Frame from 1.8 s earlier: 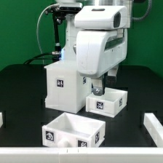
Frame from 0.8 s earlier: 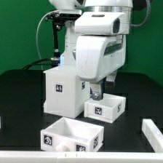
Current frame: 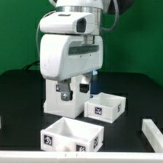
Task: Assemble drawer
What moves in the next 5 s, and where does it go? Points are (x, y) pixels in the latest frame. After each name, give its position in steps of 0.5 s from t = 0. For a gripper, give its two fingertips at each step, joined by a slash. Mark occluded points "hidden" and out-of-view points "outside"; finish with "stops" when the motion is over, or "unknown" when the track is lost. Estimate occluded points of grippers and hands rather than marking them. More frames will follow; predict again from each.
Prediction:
white drawer tray with round knob: (72, 136) (72, 136) (72, 136) (72, 136) (72, 136) (72, 136) (72, 136) (72, 136) (72, 136) (72, 136) (53, 135)
gripper: (68, 98)/(82, 92) (57, 99)/(77, 94) (44, 103)/(67, 97) (44, 107)/(62, 99) (47, 109)/(68, 102) (47, 118)/(62, 109) (51, 119)/(56, 110) (64, 121)/(50, 112) (61, 129)/(40, 120) (57, 135)/(37, 126) (42, 132)/(39, 131)

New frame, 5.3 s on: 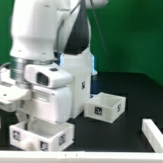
white drawer tray with round knob: (42, 135) (27, 133) stops
gripper: (28, 130)/(27, 130) (14, 129)/(13, 128) (18, 131)/(9, 126) (13, 105)/outside (11, 104)/(4, 97) (9, 103)/(25, 98) (6, 102)/(31, 99) (13, 95)/(44, 93) (20, 94)/(48, 95) (25, 93)/(44, 95) (34, 90)/(44, 93)

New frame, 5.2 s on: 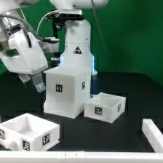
large white drawer housing: (67, 91) (67, 91) (67, 91) (67, 91) (67, 91) (67, 91) (66, 91) (64, 91) (52, 85) (38, 82) (37, 85)
gripper: (31, 88)/(40, 91) (32, 89)/(42, 91) (33, 83)/(39, 86) (34, 84)/(39, 90) (40, 87)/(43, 94) (52, 87)/(56, 95) (54, 89)/(57, 94) (55, 91)/(55, 92) (50, 87)/(50, 88) (40, 78)/(40, 79) (27, 70)/(28, 71)

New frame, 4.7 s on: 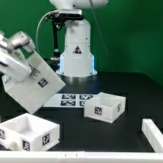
large white drawer housing: (34, 82) (40, 87) (44, 92) (43, 95) (43, 98) stops
gripper: (39, 78)/(39, 79) (35, 81)/(36, 82) (58, 90)/(58, 91) (56, 93)/(56, 93) (54, 90)/(59, 97) (49, 76)/(58, 86) (48, 76)/(61, 82) (52, 69)/(74, 66) (52, 73)/(75, 64) (54, 73)/(75, 61) (50, 77)/(61, 64)

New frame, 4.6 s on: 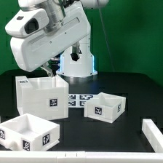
large white drawer housing: (43, 98) (43, 98) (43, 98) (43, 98) (43, 98) (43, 97) (43, 94) (39, 92) (34, 86) (38, 87) (42, 88)
gripper: (54, 74)/(74, 61) (48, 77)/(56, 65) (46, 79)/(47, 70) (42, 84)/(41, 76) (45, 94)/(45, 84) (46, 99)/(45, 89) (44, 94)/(44, 93) (39, 93)/(40, 91) (31, 84)/(32, 83) (28, 82)/(29, 81) (41, 85)/(42, 84)

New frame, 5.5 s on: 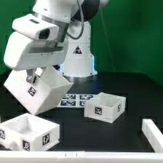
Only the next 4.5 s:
large white drawer housing: (37, 86) (36, 87) (39, 87) (39, 85) (37, 88) (37, 92) stops
gripper: (32, 81)/(34, 81) (27, 83)/(29, 83) (30, 82)/(32, 82) (29, 85)/(31, 85) (29, 93)/(31, 92) (27, 94)/(34, 93) (27, 93)/(45, 91) (26, 78)/(47, 77) (15, 70)/(37, 69) (18, 67)/(40, 68)

